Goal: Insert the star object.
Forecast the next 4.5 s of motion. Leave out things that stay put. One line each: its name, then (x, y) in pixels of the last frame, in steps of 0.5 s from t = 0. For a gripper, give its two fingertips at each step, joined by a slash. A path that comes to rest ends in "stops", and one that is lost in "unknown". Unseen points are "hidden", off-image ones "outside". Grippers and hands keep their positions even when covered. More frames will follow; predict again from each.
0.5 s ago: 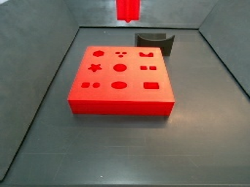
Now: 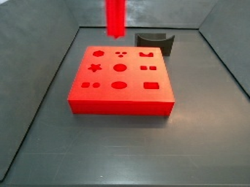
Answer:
red star peg: (116, 16) (107, 26) (99, 36) (92, 43) (92, 41) (88, 45) (89, 47) (92, 50) (90, 53) (87, 57)
robot gripper: outside outside outside (84, 34)/(98, 32) (83, 32)/(97, 29) (80, 36)/(93, 33) (80, 39)/(94, 35) (84, 41)/(97, 38) (83, 45)/(96, 43) (81, 49)/(94, 48)

